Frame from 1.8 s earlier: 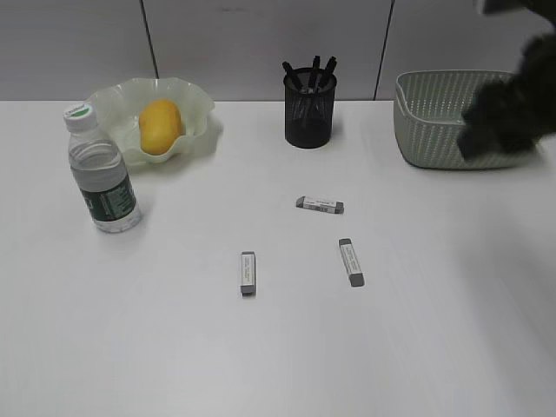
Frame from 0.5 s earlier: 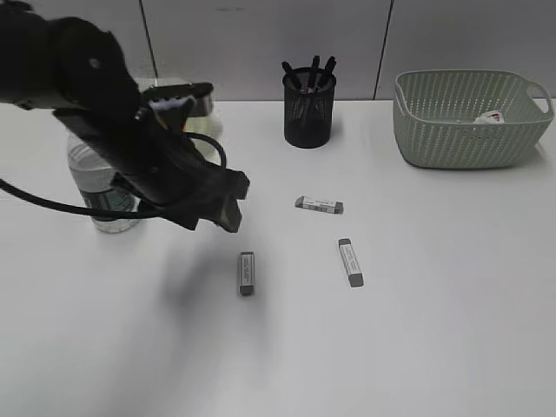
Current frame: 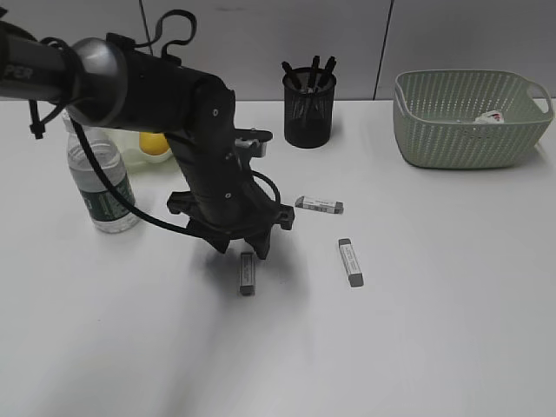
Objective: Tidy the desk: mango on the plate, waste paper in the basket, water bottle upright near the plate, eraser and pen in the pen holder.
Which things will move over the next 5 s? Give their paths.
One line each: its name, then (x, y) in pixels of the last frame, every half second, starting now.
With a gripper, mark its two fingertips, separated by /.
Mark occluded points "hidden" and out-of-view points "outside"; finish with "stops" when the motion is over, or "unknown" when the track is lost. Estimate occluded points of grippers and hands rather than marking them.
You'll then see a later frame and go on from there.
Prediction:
grey and white eraser: (248, 273) (247, 273) (227, 277) (224, 156) (205, 19) (219, 4) (254, 12) (274, 21) (284, 22) (291, 20) (273, 19)
robot's left gripper: (227, 247)/(261, 252) (229, 257)/(260, 262) (232, 260)/(243, 263) (235, 150)/(245, 153) outside outside outside outside outside outside outside

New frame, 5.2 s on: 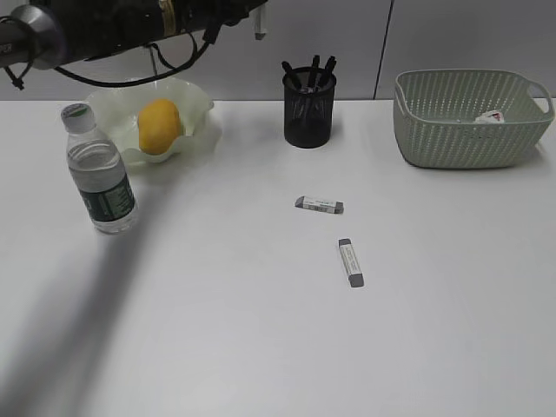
grey and white eraser: (261, 19) (266, 22) (277, 37) (283, 40) (285, 29) (285, 33) hidden hidden (282, 43) hidden hidden
robot's left gripper: outside outside (273, 3)/(277, 3) (284, 28)/(288, 30) (285, 0)/(289, 2) (287, 6)/(292, 8) outside outside outside outside outside

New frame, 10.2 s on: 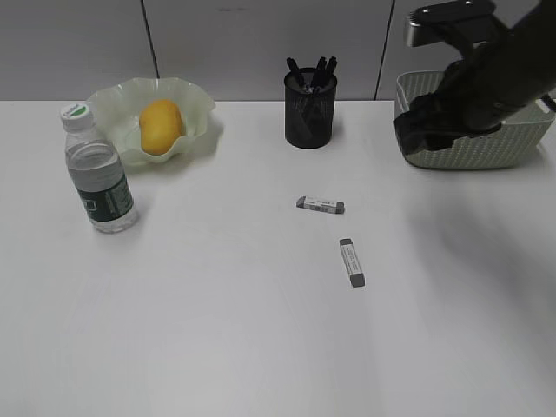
grey and white eraser: (351, 262) (351, 262) (351, 262) (350, 261) (333, 131) (331, 55) (324, 60) (314, 83) (309, 91) hidden hidden
robot's right gripper: (408, 143)/(438, 135) (340, 230)/(366, 225) (332, 251)/(360, 244) (333, 251)/(349, 248) (321, 131)/(332, 128) (336, 14)/(348, 13) (322, 26)/(333, 25) (304, 56)/(313, 55) (289, 73)/(298, 72) (288, 81)/(298, 80) (289, 82)/(298, 82)

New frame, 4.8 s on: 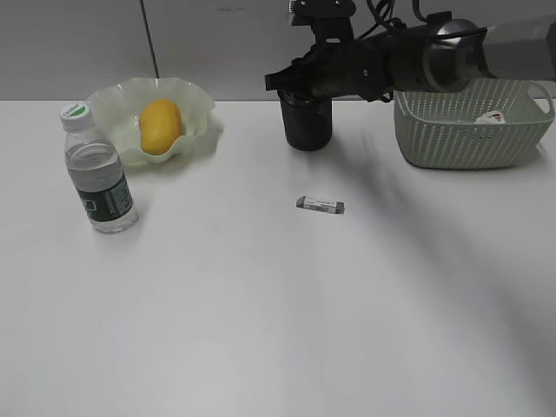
robot's left gripper: outside outside outside outside outside outside outside (72, 108)/(102, 140) (223, 123)/(230, 155) (280, 162)/(279, 184) (303, 180)/(302, 200)
robot's right gripper: (288, 82)/(298, 81) (290, 80)/(300, 78) (291, 73)/(301, 72) (288, 73)/(298, 72) (284, 74)/(316, 69) (345, 83)/(383, 72) (517, 228)/outside outside outside stops

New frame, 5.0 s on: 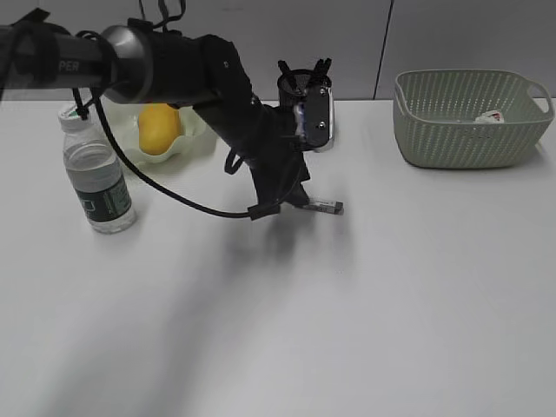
grey and white eraser: (320, 205) (320, 205) (320, 205) (320, 205) (321, 205) (324, 206) (326, 208) (313, 190) (261, 50) (275, 38) (293, 53)
robot's left gripper: (303, 180)/(302, 200) (307, 180)/(308, 197) (319, 159)/(322, 176) (328, 167)/(328, 194) (317, 192)/(316, 214) (305, 197)/(305, 215) (315, 204)/(315, 217) (302, 192)/(303, 199) (248, 54)/(253, 59) (271, 31)/(276, 35) (284, 62)/(290, 66)

